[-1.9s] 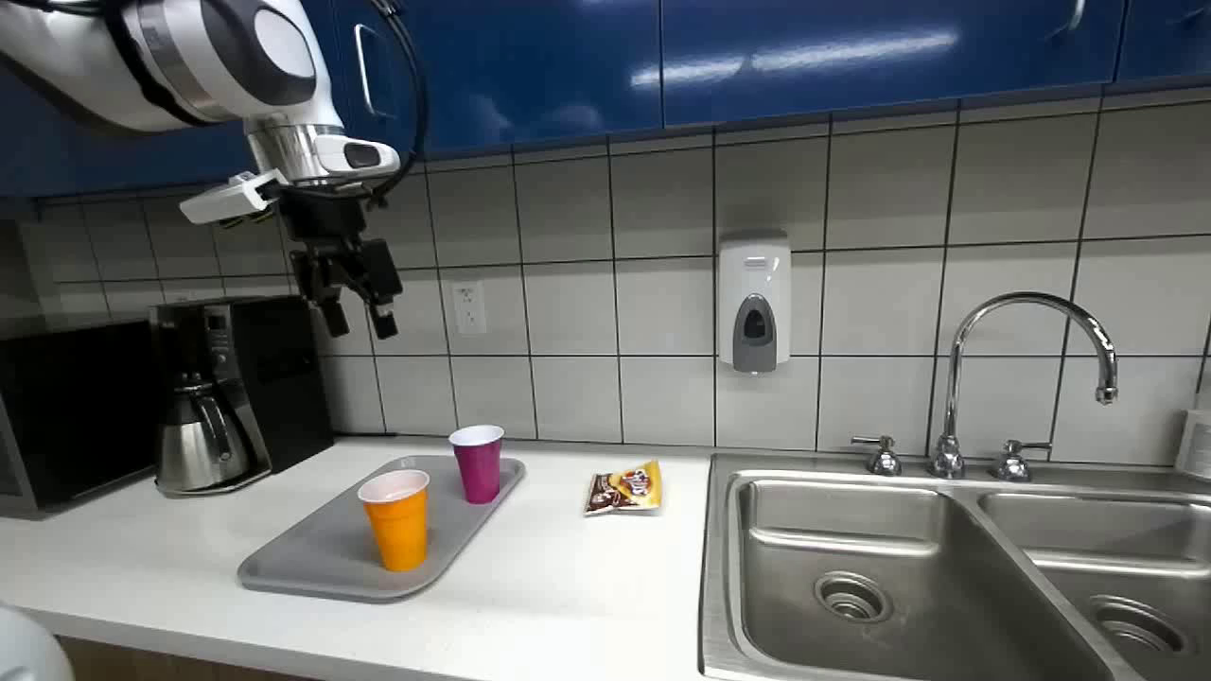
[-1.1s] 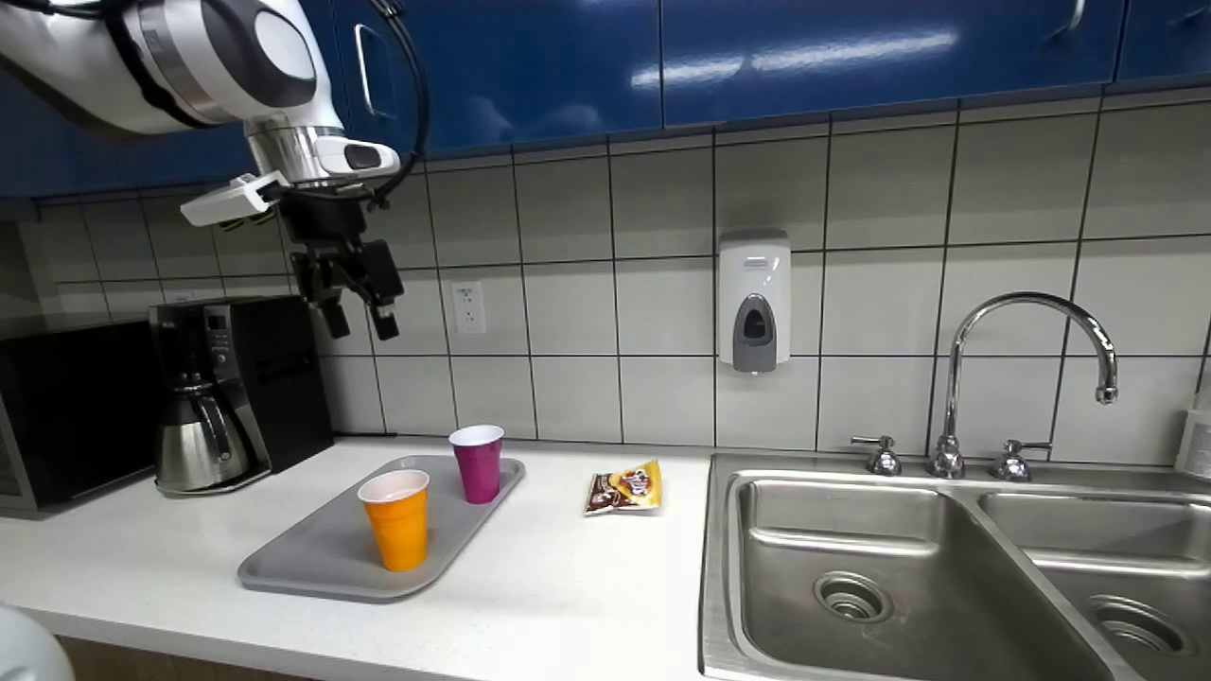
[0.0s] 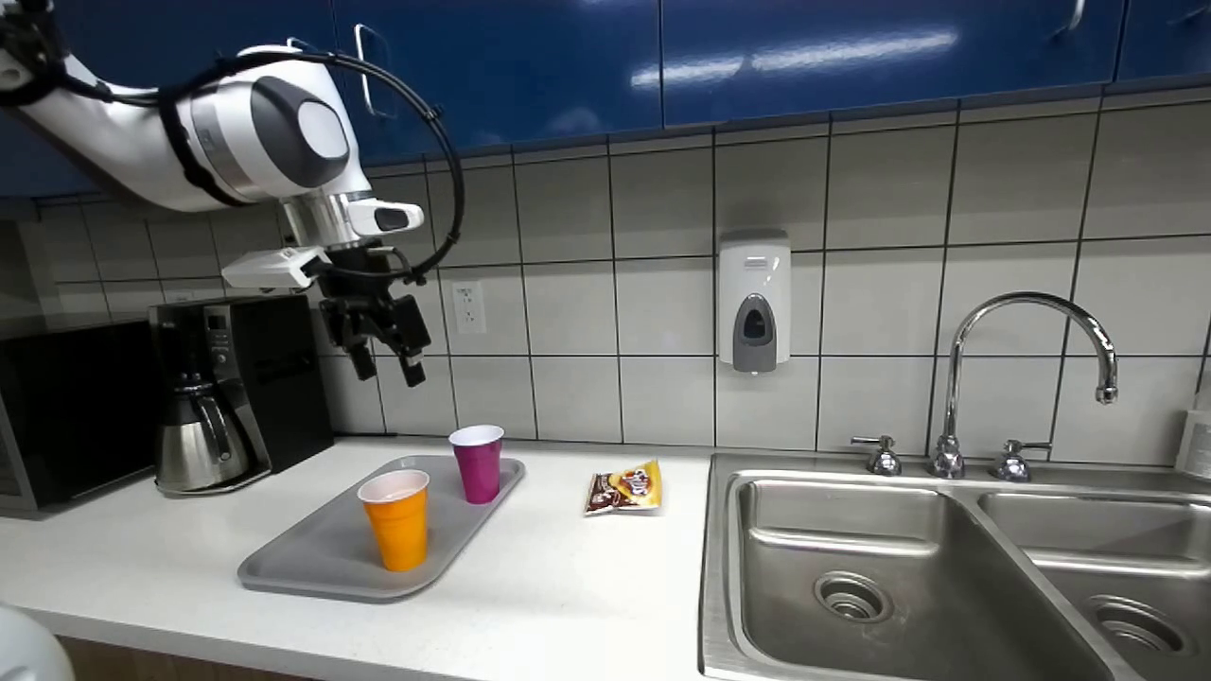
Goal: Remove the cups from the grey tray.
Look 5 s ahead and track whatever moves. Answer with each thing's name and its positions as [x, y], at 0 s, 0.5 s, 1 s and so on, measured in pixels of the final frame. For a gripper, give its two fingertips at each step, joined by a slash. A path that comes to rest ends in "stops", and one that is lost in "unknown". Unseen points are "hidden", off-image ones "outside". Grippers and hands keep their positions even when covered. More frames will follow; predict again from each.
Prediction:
orange plastic cup: [397, 518] [397, 518] [397, 518] [397, 518] [397, 518] [397, 518] [397, 518] [398, 519] [403, 511] [410, 493] [429, 485]
gripper: [419, 381]/[371, 378] [435, 407]/[387, 402] [439, 432]/[390, 428] [433, 456]/[383, 453] [437, 479]/[386, 477] [436, 497]/[387, 494] [443, 508]/[397, 504] [435, 514]/[412, 512] [427, 505]/[425, 505] [430, 479]/[427, 479] [446, 471]/[444, 470]

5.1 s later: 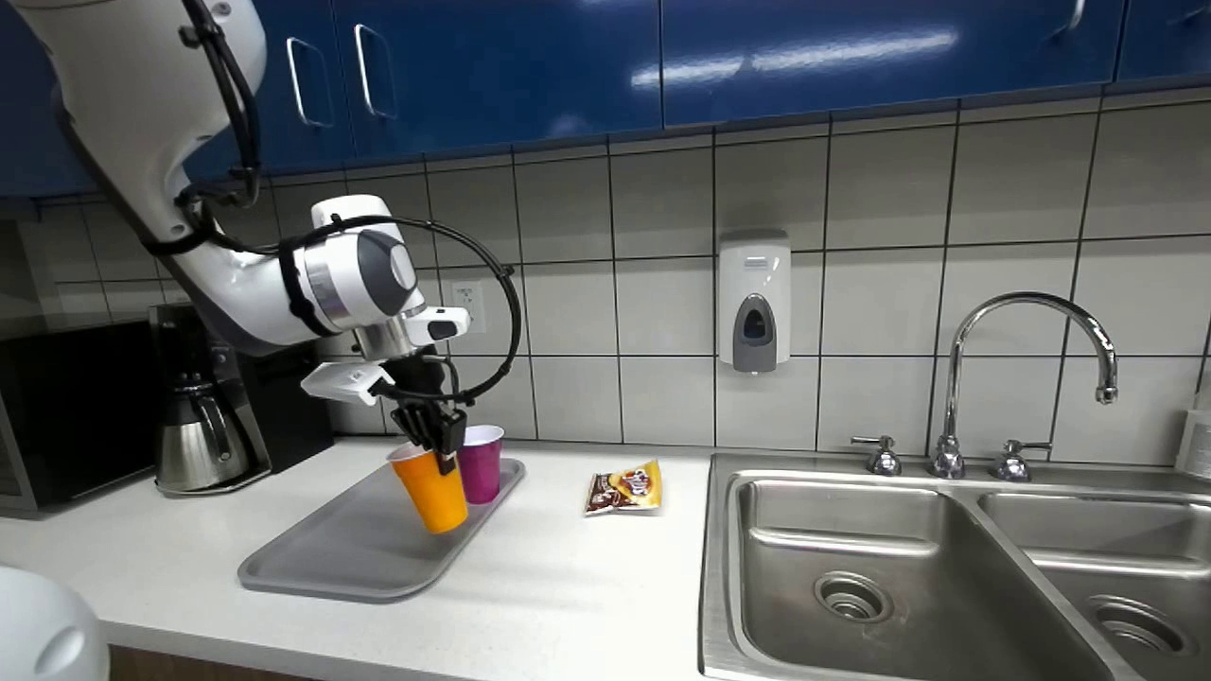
orange plastic cup: [431, 484] [461, 501] [475, 526] [485, 547] [489, 558] stops
gripper: [450, 471]/[448, 471] [479, 485]/[477, 485] [497, 512]/[495, 512] [502, 537]/[500, 536] [509, 545]/[491, 533] [519, 510]/[485, 487] [520, 477]/[485, 457] [519, 453]/[483, 436] [523, 443]/[487, 432] stops

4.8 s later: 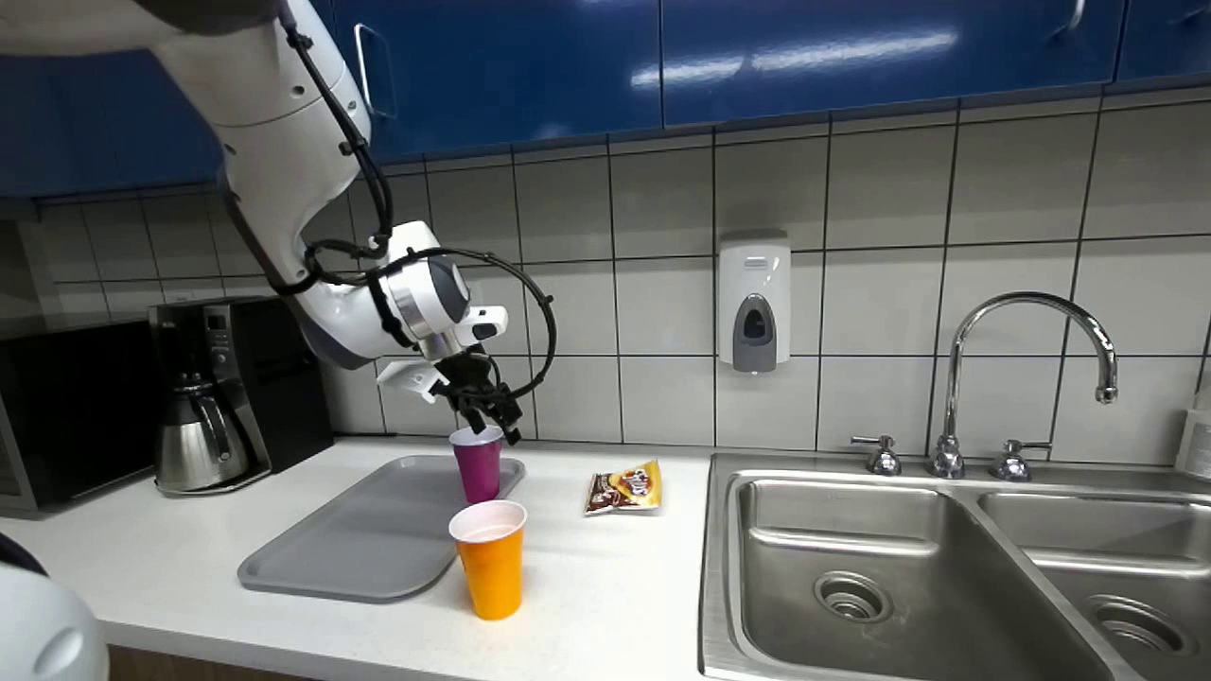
purple plastic cup: [479, 463] [479, 463] [479, 463] [482, 460] [485, 457] [488, 448] [496, 442] [509, 444] [533, 461] [542, 483] [546, 494]
gripper: [516, 440]/[481, 432] [516, 441]/[482, 435] [516, 452]/[484, 445] [510, 459]/[496, 455] [506, 455]/[504, 455] [507, 440]/[506, 439] [510, 426]/[508, 426] [529, 435]/[527, 435] [555, 450]/[553, 450] [561, 477]/[560, 476] [573, 488]/[562, 483]

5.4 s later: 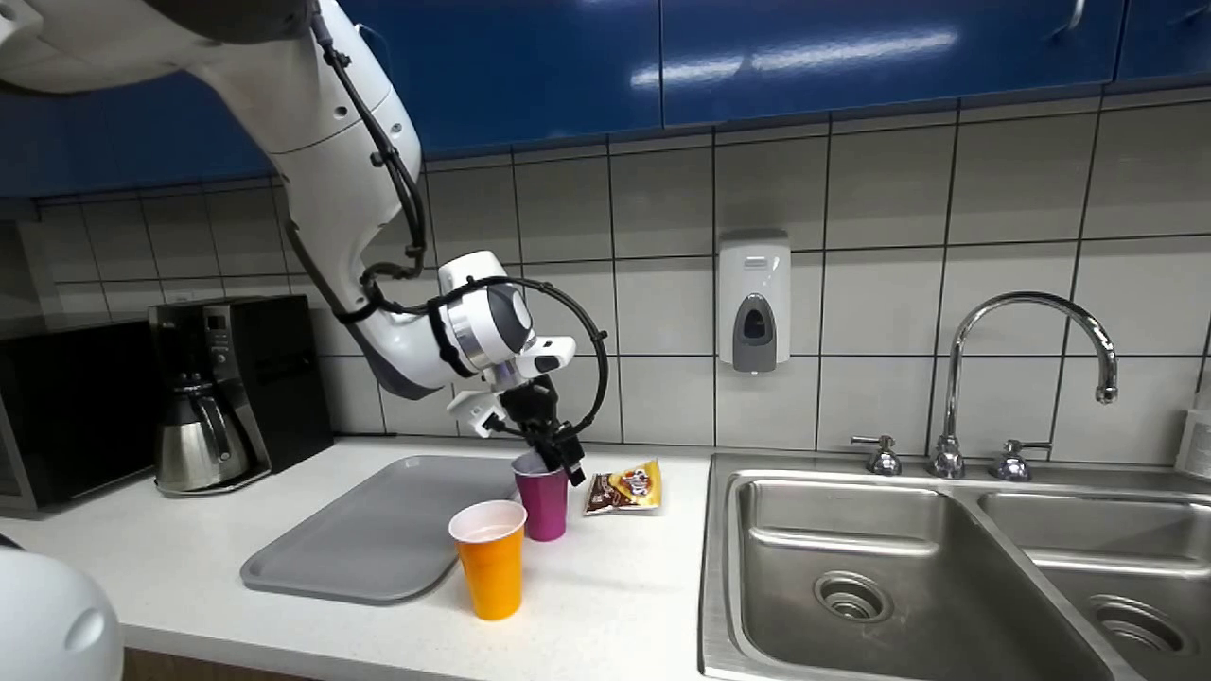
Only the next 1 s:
gripper: [580, 482]/[555, 471] [578, 454]/[546, 443] [549, 436]/[516, 424]

